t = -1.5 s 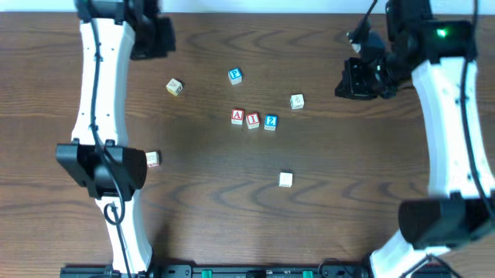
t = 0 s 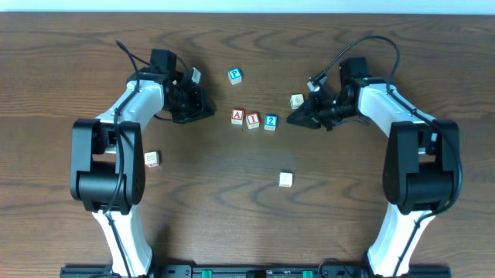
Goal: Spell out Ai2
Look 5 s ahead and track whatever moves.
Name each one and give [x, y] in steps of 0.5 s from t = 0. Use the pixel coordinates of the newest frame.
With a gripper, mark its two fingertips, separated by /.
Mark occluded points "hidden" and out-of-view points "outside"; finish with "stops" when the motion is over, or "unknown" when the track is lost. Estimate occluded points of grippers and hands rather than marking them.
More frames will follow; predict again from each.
robot's left gripper: [212, 111]/[213, 111] [220, 103]/[220, 102] [224, 107]/[225, 107] [229, 109]/[229, 109] [230, 110]/[230, 110] [230, 112]/[230, 112] [234, 114]/[234, 113] stops
robot's right gripper: [288, 120]/[288, 120] [286, 124]/[286, 124] [285, 123]/[285, 123] [278, 122]/[278, 122] [275, 120]/[275, 120] [275, 120]/[275, 120] [270, 122]/[270, 122] [270, 118]/[270, 118] [271, 123]/[271, 123] [283, 126]/[283, 126] [282, 140]/[282, 140]

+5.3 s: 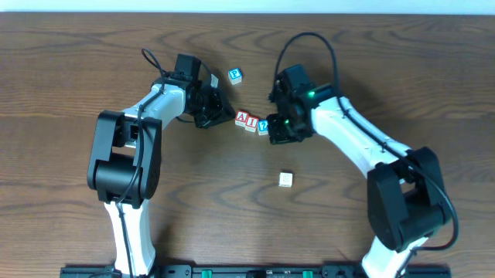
robot's right gripper: [275, 138]/[275, 138] [269, 138]/[269, 138] [266, 147]/[266, 147] [266, 139]/[266, 139] [265, 139]/[265, 139] [264, 137]/[264, 137] [262, 134]/[262, 134] [261, 132]/[261, 132] [260, 138]/[260, 138] [278, 110]/[278, 110] [277, 125]/[277, 125]

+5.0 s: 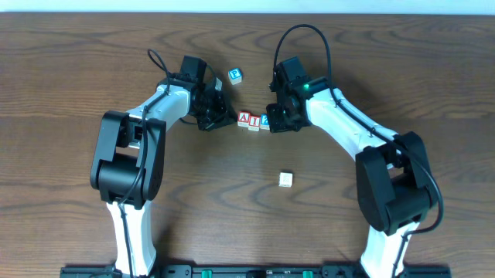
robot's left gripper: [236, 119]/[236, 119] [236, 119]/[236, 119] [235, 121]/[236, 121] [232, 120]/[232, 119] [217, 91]/[218, 91] [192, 97]/[193, 97] [160, 145]/[189, 156] [150, 164]/[193, 178] [150, 165]/[193, 179] [109, 150]/[159, 161] [129, 178]/[169, 185]
robot's right gripper: [277, 125]/[277, 125] [274, 126]/[274, 126] [273, 124]/[273, 124] [276, 126]/[276, 126] [290, 86]/[290, 86] [335, 95]/[335, 95] [377, 181]/[415, 172] [376, 212]/[430, 204] stops

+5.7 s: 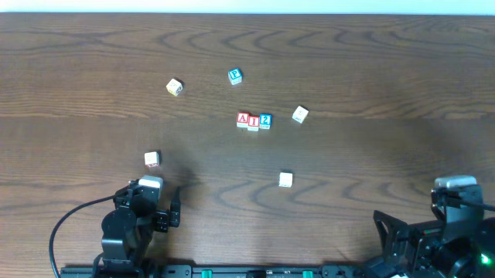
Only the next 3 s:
robot's right gripper: [375, 213]/[429, 204] [375, 213]/[429, 204] [386, 196]/[442, 194] [382, 179]/[430, 187] [355, 185]/[395, 190] [347, 191]/[385, 196] [347, 191]/[385, 196]

